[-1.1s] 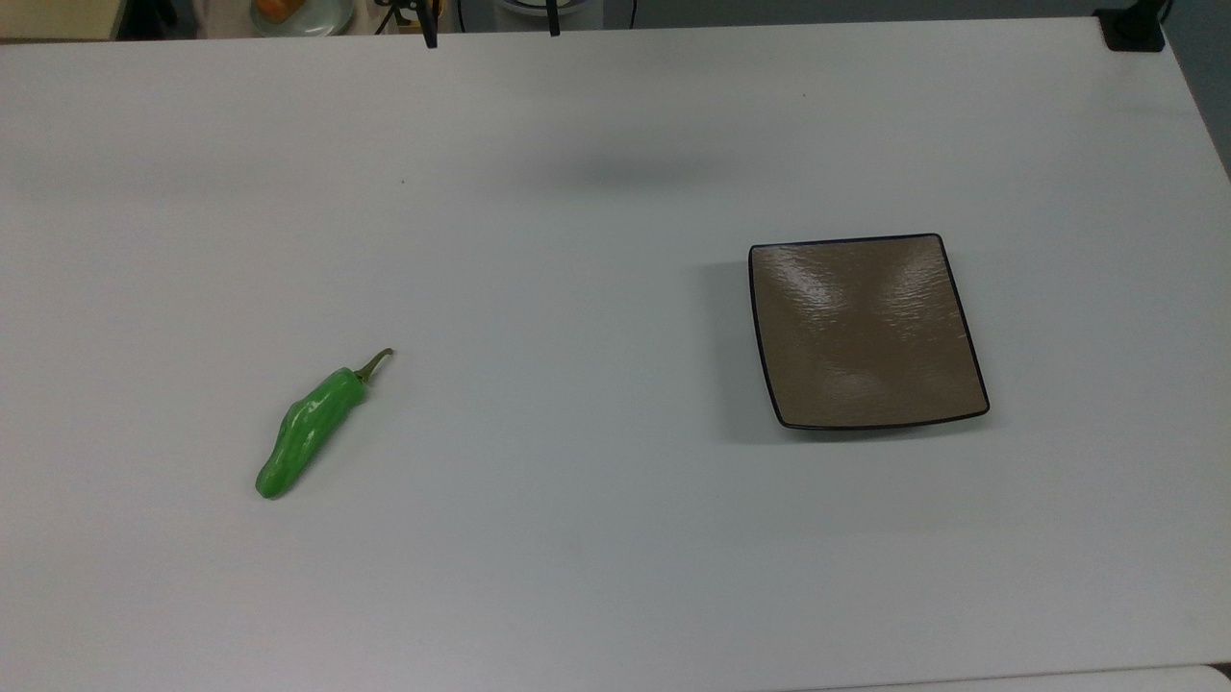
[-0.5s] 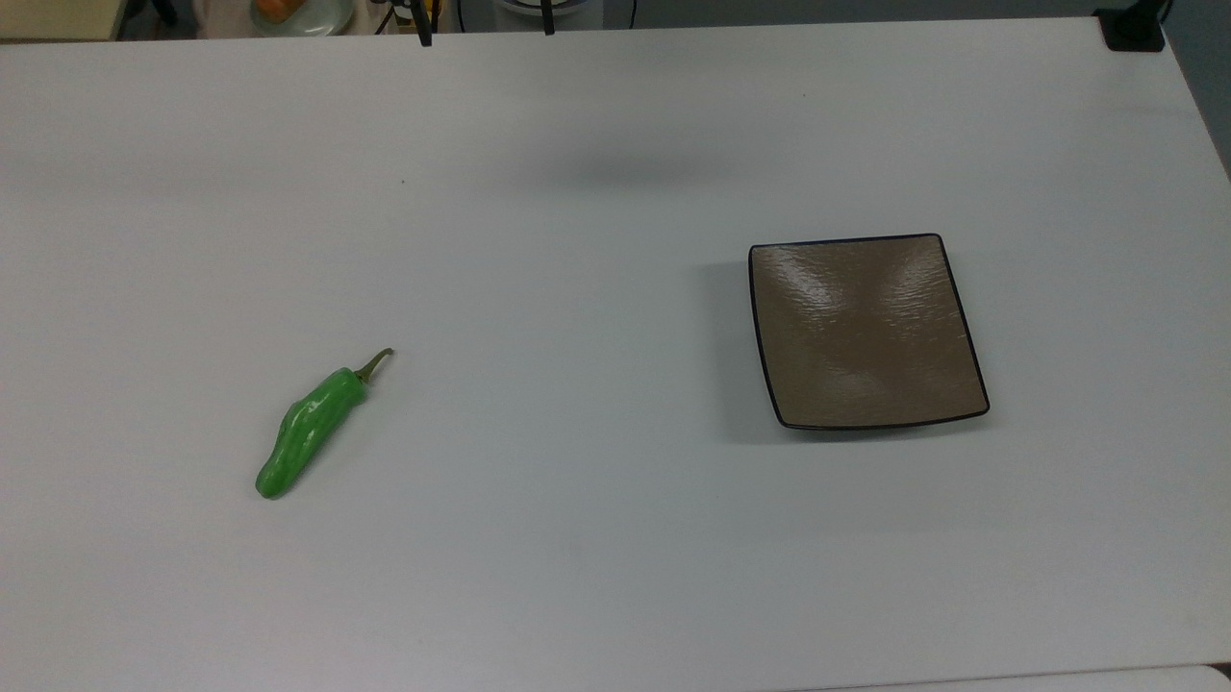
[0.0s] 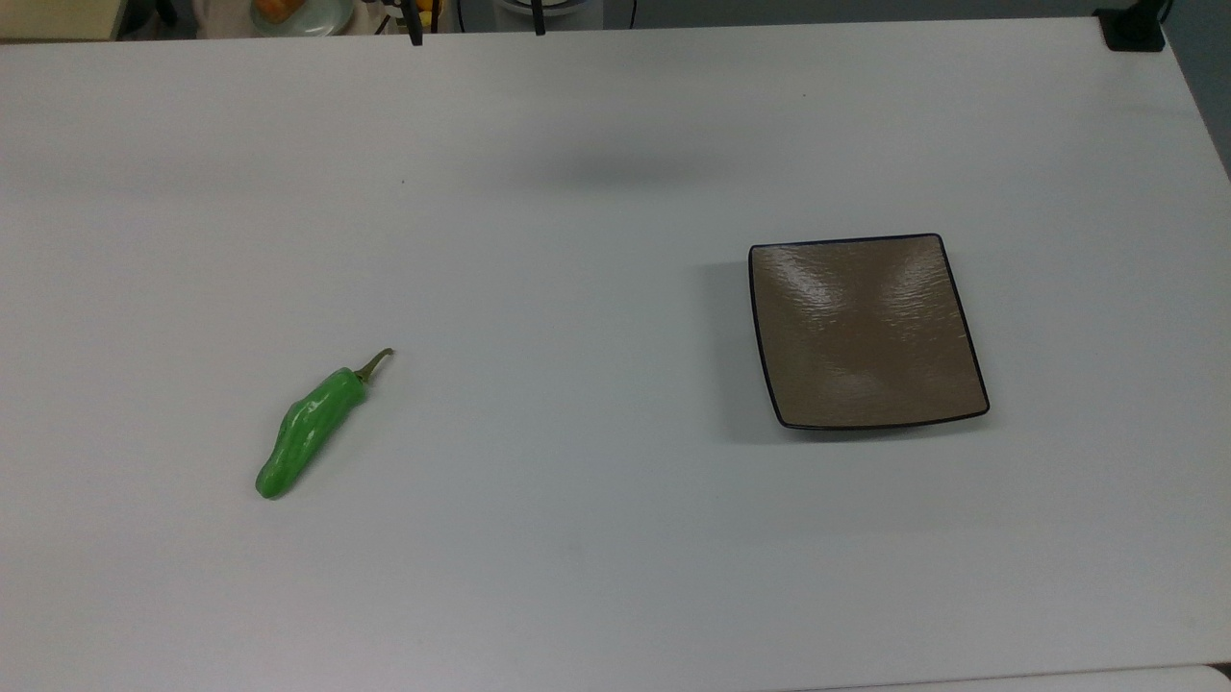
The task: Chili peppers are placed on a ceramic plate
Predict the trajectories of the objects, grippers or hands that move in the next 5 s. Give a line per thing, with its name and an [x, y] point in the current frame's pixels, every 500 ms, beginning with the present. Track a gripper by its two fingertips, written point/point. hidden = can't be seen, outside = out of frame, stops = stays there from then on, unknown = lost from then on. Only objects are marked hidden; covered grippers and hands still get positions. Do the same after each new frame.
green chili pepper: [314, 425] [314, 425] [314, 425] [314, 425] [314, 425] [314, 425] [314, 425] [317, 425] [306, 419] [428, 343] [641, 292]
gripper: [422, 38]/[533, 29] [407, 37]/[519, 29] [298, 102]/[407, 114] [226, 238]/[323, 264] [239, 328]/[329, 354] [263, 375]/[347, 401] [283, 389]/[360, 412] [306, 406]/[345, 418] [297, 401]/[336, 412] [406, 323]/[452, 329] [615, 273]/[664, 269]

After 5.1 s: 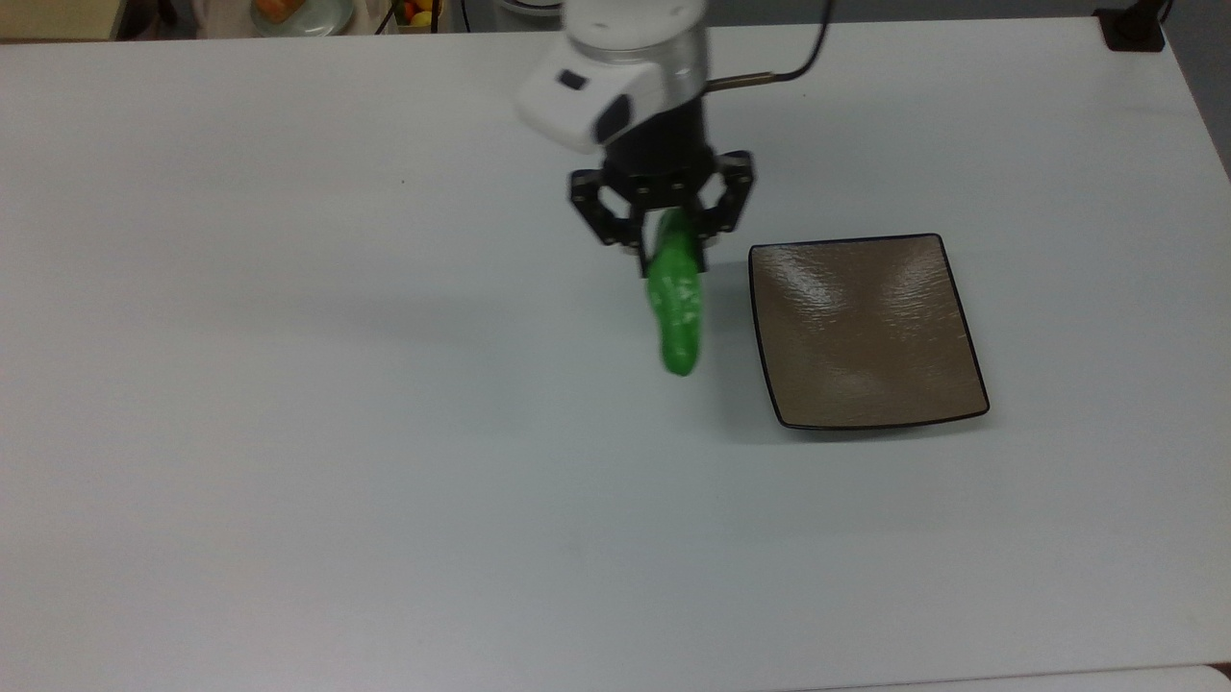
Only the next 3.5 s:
green chili pepper: [675, 284] [807, 290] [863, 335] [847, 340] [856, 348] stops
gripper: [644, 270]/[693, 265] [791, 276]/[837, 269] [839, 317]/[882, 309] [833, 325]/[892, 313] [817, 302]/[911, 283] [690, 112]/[800, 101] outside [521, 30]/[631, 18]

